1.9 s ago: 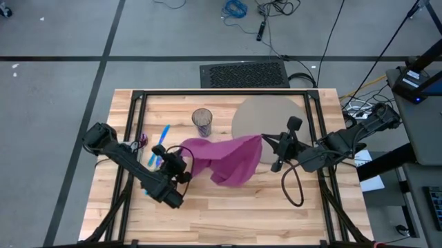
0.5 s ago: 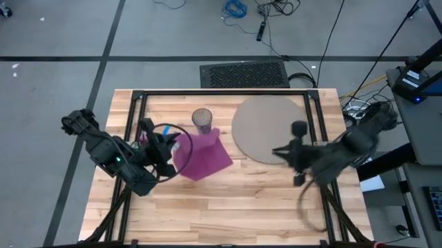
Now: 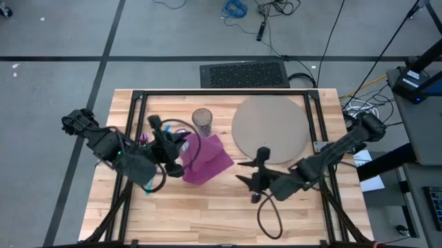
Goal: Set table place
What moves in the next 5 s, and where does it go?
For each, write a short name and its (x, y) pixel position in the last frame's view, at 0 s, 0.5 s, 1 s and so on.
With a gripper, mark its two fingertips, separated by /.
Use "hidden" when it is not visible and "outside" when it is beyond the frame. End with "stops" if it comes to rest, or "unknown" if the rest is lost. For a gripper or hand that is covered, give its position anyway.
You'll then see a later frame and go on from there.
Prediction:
magenta cloth napkin: (205, 158) (209, 158) (216, 155) (220, 156) (224, 155) (227, 155) (227, 155) (229, 151) (237, 136) (244, 130) (239, 139)
robot's left gripper: (193, 132)/(193, 132) (214, 120)/(214, 120) (223, 115)/(223, 115) (234, 117)/(234, 117) (231, 117)/(231, 117) (229, 117)/(229, 117) (229, 118)/(229, 118) (223, 114)/(223, 114) (203, 89)/(203, 89) (198, 104)/(198, 104) (192, 113)/(192, 113)
robot's right gripper: (235, 173)/(237, 163) (225, 171)/(228, 162) (227, 164)/(233, 155) (232, 158)/(240, 150) (238, 155)/(243, 151) (242, 157)/(246, 153) (244, 156)/(247, 154) (252, 148)/(252, 148) (277, 113)/(277, 113) (270, 130)/(270, 130) (276, 125)/(276, 125)

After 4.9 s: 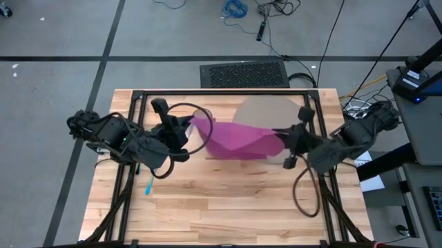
magenta cloth napkin: (238, 140) (241, 136) (238, 136) (235, 146) (232, 169) (225, 184) (225, 186) stops
robot's left gripper: (194, 115)/(194, 115) (186, 102)/(186, 102) (186, 100)/(186, 100) (184, 134)/(184, 134) (177, 167)/(177, 167) (177, 188)/(177, 188) (177, 179)/(177, 179) (182, 167)/(182, 167) (186, 161)/(186, 161) (187, 158)/(187, 158) (188, 157)/(188, 157)
robot's right gripper: (273, 130)/(273, 130) (287, 108)/(287, 108) (283, 112)/(283, 112) (275, 153)/(275, 153) (274, 197)/(274, 197) (268, 216)/(268, 216) (265, 207)/(265, 207) (261, 190)/(261, 190) (263, 190)/(263, 190) (265, 192)/(265, 192) (264, 187)/(264, 187)

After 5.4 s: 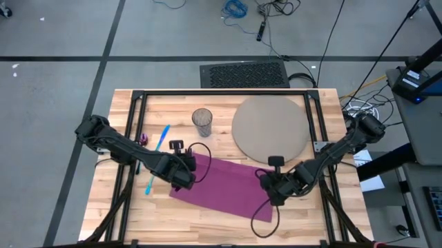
robot's left gripper: (186, 158)/(186, 158) (187, 149)/(188, 153) (187, 141)/(188, 149) (184, 136)/(186, 145) (189, 163)/(190, 172) (190, 172)/(196, 178) (195, 179)/(201, 184) (200, 180)/(207, 185) (197, 186)/(204, 191) (200, 188)/(204, 191) (202, 189)/(205, 191)
robot's right gripper: (264, 180)/(264, 180) (265, 176)/(265, 172) (255, 184)/(255, 179) (253, 188)/(252, 183) (252, 193)/(252, 188) (251, 188)/(250, 183) (249, 184)/(248, 179) (251, 188)/(250, 183) stops

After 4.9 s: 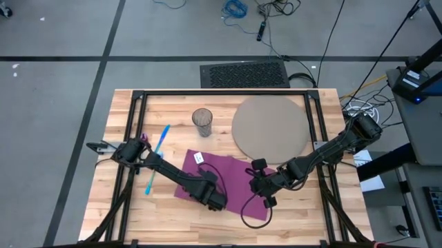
magenta cloth napkin: (224, 185) (226, 185) (228, 185) (230, 185) (230, 186) (230, 186) (229, 185) (227, 185) (231, 193) stops
robot's left gripper: (202, 189)/(205, 191) (203, 188)/(203, 188) (207, 183)/(207, 183) (207, 187)/(207, 187) (197, 178)/(200, 183) (187, 183)/(190, 187) (191, 182)/(194, 186) (178, 169)/(180, 174) (179, 157)/(180, 161) (206, 167)/(209, 171) (220, 182)/(222, 187)
robot's right gripper: (251, 189)/(250, 184) (251, 189)/(250, 184) (251, 189)/(250, 184) (253, 190)/(252, 185) (270, 204)/(267, 199) (268, 206)/(265, 201) (263, 205)/(260, 201) (265, 212)/(262, 207) (273, 228)/(270, 223) (275, 219)/(271, 214) (278, 214)/(274, 210)

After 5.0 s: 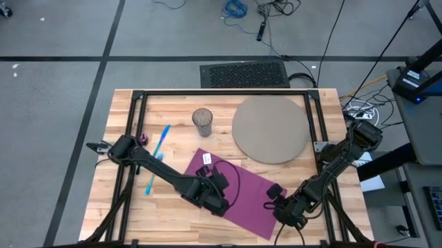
magenta cloth napkin: (231, 193) (231, 193) (231, 193) (229, 193) (224, 192) (219, 189) stops
robot's left gripper: (220, 182)/(222, 187) (222, 187)/(224, 192) (222, 187)/(225, 192) (223, 189)/(225, 194) (239, 195)/(242, 201) (239, 198)/(242, 203) (226, 196)/(229, 202) (225, 201)/(227, 206) (226, 207)/(228, 212) (230, 211)/(232, 216) (233, 211)/(235, 217)
robot's right gripper: (278, 214)/(274, 210) (278, 212)/(274, 207) (274, 208)/(274, 208) (272, 209)/(272, 209) (258, 199)/(258, 199) (247, 195)/(247, 195) (242, 188)/(239, 185) (253, 194)/(248, 185) (260, 204)/(256, 197) stops

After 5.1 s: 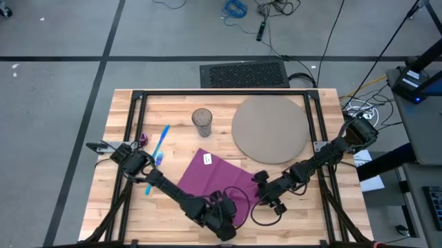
robot's left gripper: (233, 210)/(235, 216) (233, 209)/(235, 214) (232, 209)/(234, 214) (232, 209)/(234, 214) (232, 209)/(234, 214) (232, 209)/(234, 214) (229, 204)/(231, 209) (226, 207)/(228, 211) (224, 207)/(227, 212) (216, 205)/(218, 208) (214, 213)/(214, 213)
robot's right gripper: (260, 204)/(256, 197) (259, 196)/(257, 192) (257, 198)/(257, 197) (252, 186)/(252, 186) (251, 176)/(249, 172) (255, 175)/(252, 166) (255, 196)/(251, 188) (253, 184)/(249, 176) stops

